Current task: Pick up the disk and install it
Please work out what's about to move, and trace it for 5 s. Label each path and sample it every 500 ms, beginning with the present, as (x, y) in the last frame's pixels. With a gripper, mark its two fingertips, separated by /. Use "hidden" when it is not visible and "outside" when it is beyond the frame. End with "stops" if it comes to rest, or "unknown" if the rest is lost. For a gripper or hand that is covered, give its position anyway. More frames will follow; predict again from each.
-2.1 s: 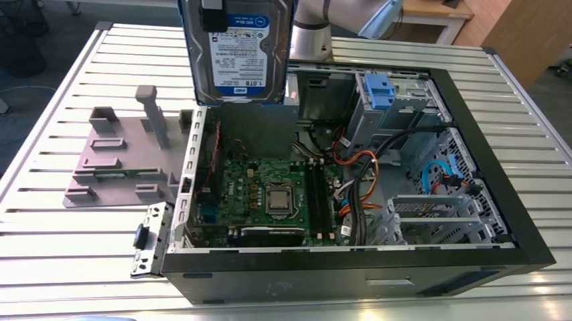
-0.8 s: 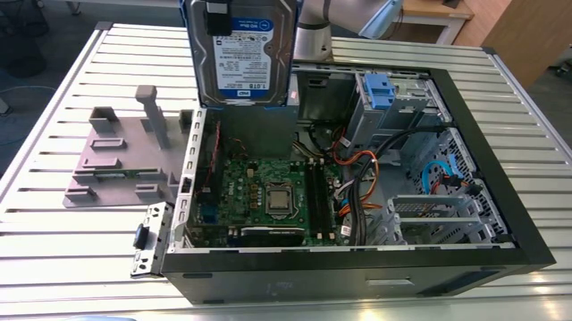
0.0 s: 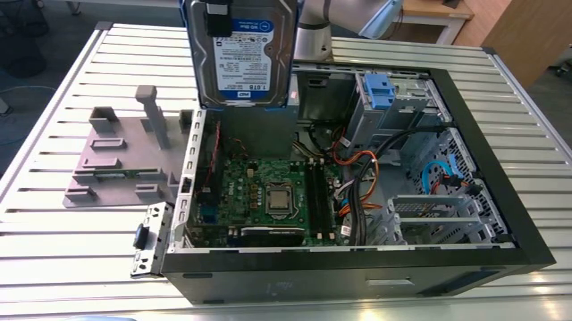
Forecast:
hard disk in blue caddy: (242, 45) (242, 48) (242, 52) (243, 56) (245, 60) (249, 63) (255, 65) (261, 67) (266, 69) (271, 71) (274, 71)
gripper: (221, 21)/(220, 36) (221, 24)/(220, 39) (220, 29)/(219, 45) (220, 33)/(219, 50) (221, 37)/(220, 55) (228, 41)/(228, 59) (237, 44)/(236, 62) (243, 47)/(243, 65) (246, 49)/(246, 67) (249, 49)/(249, 68) (251, 50)/(252, 68)

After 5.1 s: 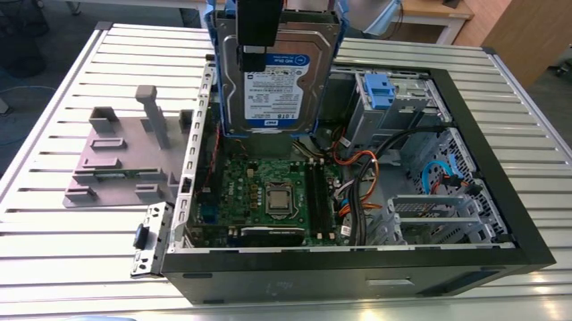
hard disk in blue caddy: (274, 71) (277, 71) (279, 72) (281, 72) (282, 73) (284, 73) (286, 73) (287, 74) (289, 74) stops
gripper: (251, 50)/(252, 69) (254, 51)/(255, 69) (256, 51)/(257, 70) (257, 52)/(258, 70) (259, 52)/(260, 71) (260, 53)/(261, 71) (262, 53)/(263, 72) (264, 54)/(265, 72) (266, 54)/(267, 73) stops

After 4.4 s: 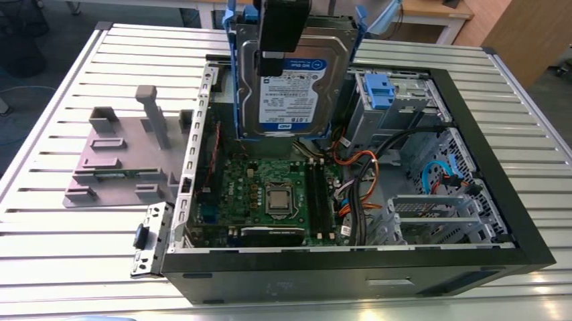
hard disk in blue caddy: (290, 75) (292, 75) (294, 75) (296, 76) (297, 76) (299, 76) (301, 77) (303, 77) (304, 77) stops
gripper: (267, 54)/(269, 73) (269, 54)/(270, 73) (270, 55)/(272, 73) (272, 55)/(274, 74) (274, 55)/(276, 74) (276, 55)/(278, 74) (277, 56)/(279, 74) (279, 56)/(281, 75) (280, 56)/(283, 75) stops

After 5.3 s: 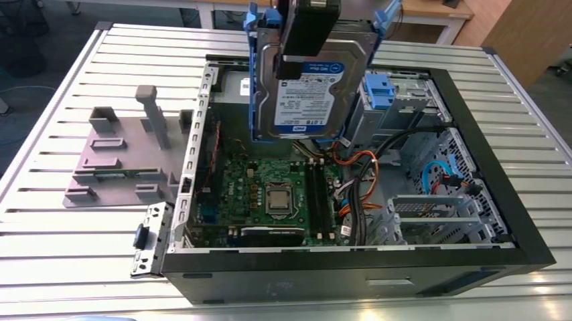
hard disk in blue caddy: (308, 78) (309, 78) (311, 78) (312, 78) (312, 79) (314, 80) (316, 80) (317, 81) stops
gripper: (284, 57)/(286, 76) (285, 57)/(288, 76) (286, 57)/(289, 76) (287, 58)/(290, 77) (288, 58)/(291, 77) (289, 59)/(292, 78) (290, 59)/(293, 78) (292, 60)/(295, 79) (295, 61)/(298, 80) stops

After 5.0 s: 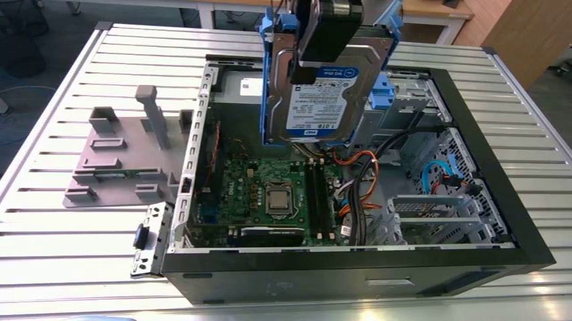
hard disk in blue caddy: (322, 82) (323, 82) (324, 83) (325, 83) (326, 84) (328, 84) (329, 85) (330, 86) (332, 87) stops
gripper: (297, 61)/(300, 80) (298, 61)/(301, 80) (299, 62)/(302, 81) (300, 62)/(303, 81) (301, 62)/(304, 81) (302, 62)/(305, 81) (303, 63)/(307, 82) (306, 63)/(309, 82) (307, 64)/(311, 83) stops

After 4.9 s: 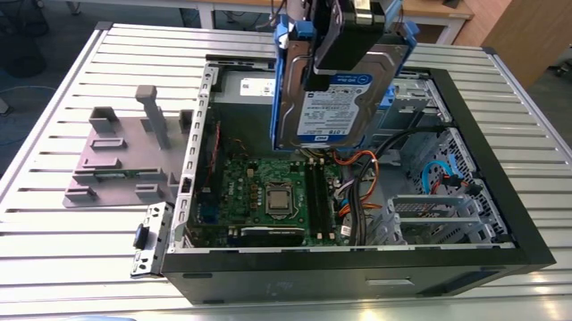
hard disk in blue caddy: (334, 89) (336, 91) (337, 92) (338, 93) (339, 94) (340, 95) (341, 96) stops
gripper: (309, 67)/(313, 86) (310, 68)/(314, 88) (312, 69)/(316, 89) (313, 70)/(317, 90) (314, 71)/(318, 91) (314, 72)/(318, 92) (315, 73)/(319, 93) (316, 73)/(320, 94) stops

